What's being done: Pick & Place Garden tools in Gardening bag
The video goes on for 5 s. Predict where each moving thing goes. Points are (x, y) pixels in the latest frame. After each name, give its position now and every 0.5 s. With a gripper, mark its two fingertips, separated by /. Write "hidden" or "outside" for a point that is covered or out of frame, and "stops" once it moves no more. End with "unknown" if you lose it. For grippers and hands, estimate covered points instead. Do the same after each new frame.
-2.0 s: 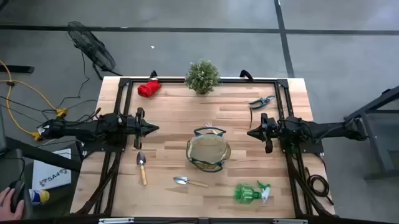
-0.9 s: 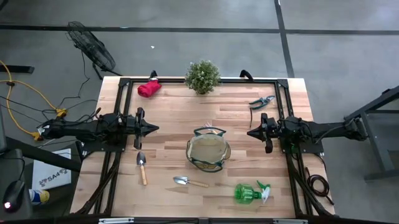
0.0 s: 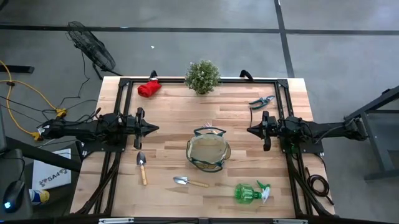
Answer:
robot's right gripper: (246, 130)/(246, 130) (247, 127)/(247, 127) (247, 125)/(247, 125) (252, 114)/(252, 114) (253, 106)/(253, 106) (251, 108)/(251, 108) (253, 113)/(254, 113) (249, 119)/(256, 119) (249, 122)/(255, 122) (248, 124)/(254, 125) (248, 125)/(254, 126)

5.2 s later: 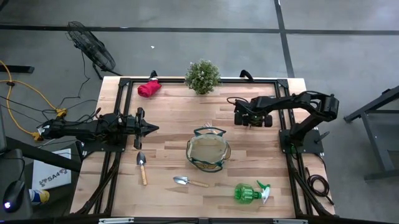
teal pruning shears with strap: (261, 103) hidden hidden hidden hidden (242, 120) (244, 124) (236, 134) (235, 143) (235, 151) (232, 153)
robot's right gripper: (249, 125)/(253, 126) (251, 125)/(251, 125) (249, 123)/(249, 123) (250, 117)/(250, 117) (250, 117)/(250, 117) (250, 113)/(250, 113) (251, 114)/(251, 114) (250, 123)/(250, 123) (252, 132)/(252, 132) (254, 142)/(254, 142) (248, 147)/(248, 147)

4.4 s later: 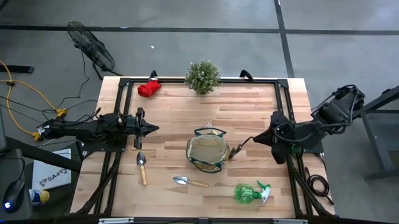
teal pruning shears with strap: (235, 151) (233, 152) (230, 154) (229, 150) (226, 152) (229, 153) (230, 153) (231, 151) (233, 147) stops
robot's right gripper: (254, 141)/(254, 141) (250, 146)/(250, 146) (242, 144)/(242, 144) (241, 143)/(241, 143) (236, 139)/(236, 138) (237, 136)/(237, 136) (243, 136)/(243, 136) stops

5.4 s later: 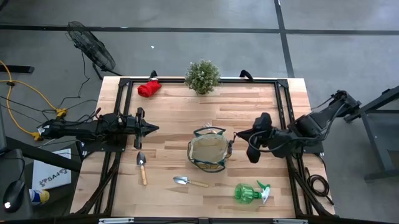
robot's right gripper: (238, 134)/(238, 134) (236, 136)/(236, 136) (235, 138)/(235, 138) (231, 138)/(231, 138) (229, 138)/(229, 138) (228, 141)/(228, 139) (228, 143)/(231, 134) (230, 140)/(233, 132) (235, 156)/(236, 146) (235, 171)/(235, 161) (239, 177)/(240, 168)

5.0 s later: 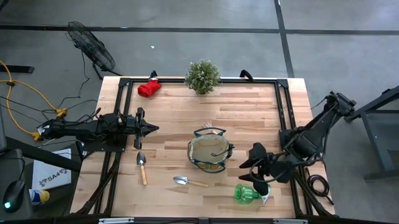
robot's left gripper: (159, 129)/(159, 129) (159, 132)/(159, 132) (157, 135)/(157, 135) (165, 141)/(165, 143) (169, 163)/(168, 165) (175, 178)/(174, 180) (188, 181)/(184, 190) (190, 178)/(187, 187) (191, 177)/(187, 185) (188, 182)/(186, 186) (188, 185)/(188, 187)

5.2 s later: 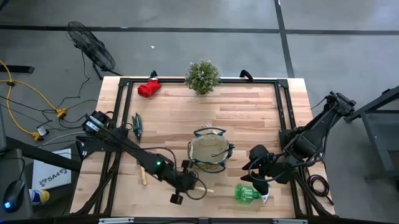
wooden-handled trowel: (195, 188) (212, 159) (214, 139) (215, 129) (215, 128) (214, 125) (214, 124) (215, 124) (222, 122) (235, 129) (239, 142)
robot's left gripper: (194, 187)/(193, 189) (210, 154)/(210, 157) (211, 138)/(213, 140) (211, 128)/(213, 130) (210, 127)/(211, 129) (208, 124)/(210, 126) (209, 124)/(210, 126) (209, 124)/(211, 127) (208, 128)/(213, 137) (183, 122)/(190, 132) (166, 123)/(172, 133)
robot's right gripper: (241, 179)/(243, 170) (235, 173)/(236, 165) (231, 140)/(235, 132) (230, 130)/(235, 126) (223, 122)/(227, 119) (225, 119)/(229, 117) (224, 117)/(227, 116) (224, 118)/(226, 117) (230, 115)/(231, 114) (246, 124)/(248, 123) (238, 148)/(239, 146)

